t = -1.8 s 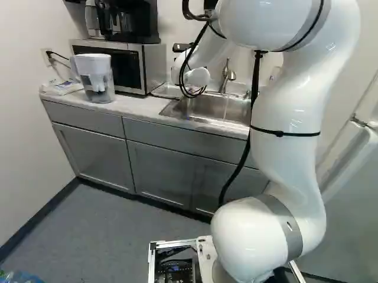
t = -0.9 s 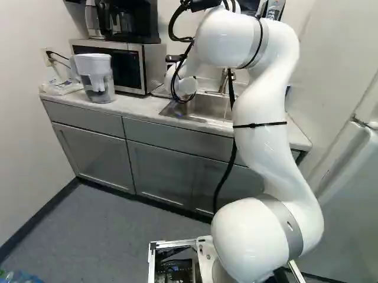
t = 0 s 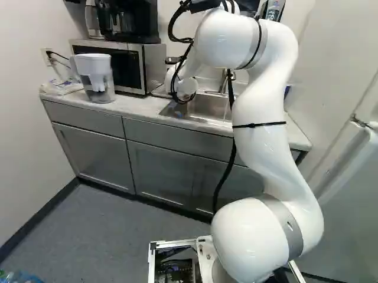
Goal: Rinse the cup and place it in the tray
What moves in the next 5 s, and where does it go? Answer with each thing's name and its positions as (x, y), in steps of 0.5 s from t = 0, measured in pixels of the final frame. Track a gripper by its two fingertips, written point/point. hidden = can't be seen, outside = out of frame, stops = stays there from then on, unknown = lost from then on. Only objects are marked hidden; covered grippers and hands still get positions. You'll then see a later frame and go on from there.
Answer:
black two-finger gripper: (167, 81)/(178, 83) (166, 81)/(179, 83) (162, 80)/(184, 83) (162, 77)/(184, 80) (162, 73)/(184, 75) (162, 67)/(184, 70) (162, 62)/(184, 64) (163, 58)/(185, 61) (166, 56)/(188, 58) (170, 54)/(192, 56) (174, 55)/(197, 57)

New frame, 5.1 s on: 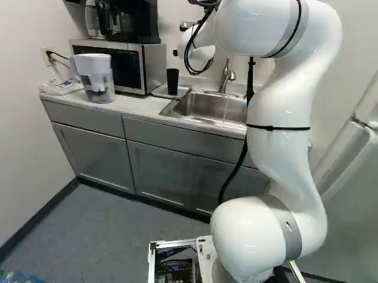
black two-finger gripper: (175, 55)/(198, 57) (181, 55)/(203, 57) (186, 54)/(208, 57) (191, 54)/(213, 57) (197, 51)/(220, 54) (203, 52)/(225, 59) (204, 55)/(226, 63) (205, 56)/(225, 66) (206, 58)/(224, 68) stops

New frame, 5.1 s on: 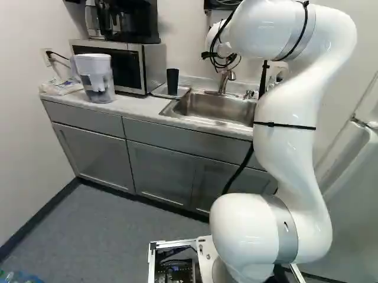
black two-finger gripper: (205, 60)/(224, 70) (205, 59)/(224, 69) (206, 56)/(226, 66) (210, 54)/(230, 65) (214, 56)/(234, 67) (216, 59)/(237, 70) (217, 65)/(240, 74) (218, 72)/(244, 77) (220, 79)/(247, 81) (220, 80)/(248, 83) (221, 82)/(249, 84)

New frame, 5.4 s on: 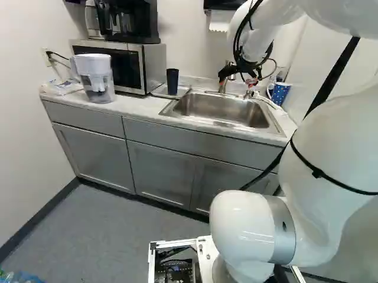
dark blue cup: (172, 81) (173, 81) (175, 81) (181, 80) (186, 79) (191, 78) (196, 77) (200, 77) stops

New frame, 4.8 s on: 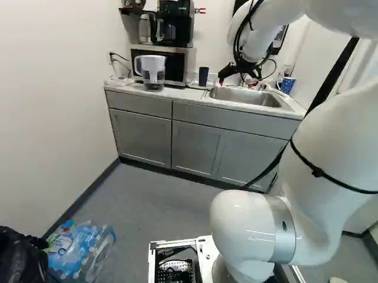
black two-finger gripper: (221, 84)/(249, 87) (220, 85)/(248, 88) (217, 88)/(244, 91) (213, 95)/(239, 100) (207, 102)/(232, 114) (202, 112)/(227, 130) (197, 122)/(224, 146) (194, 129)/(222, 158) (193, 134)/(221, 166) stops

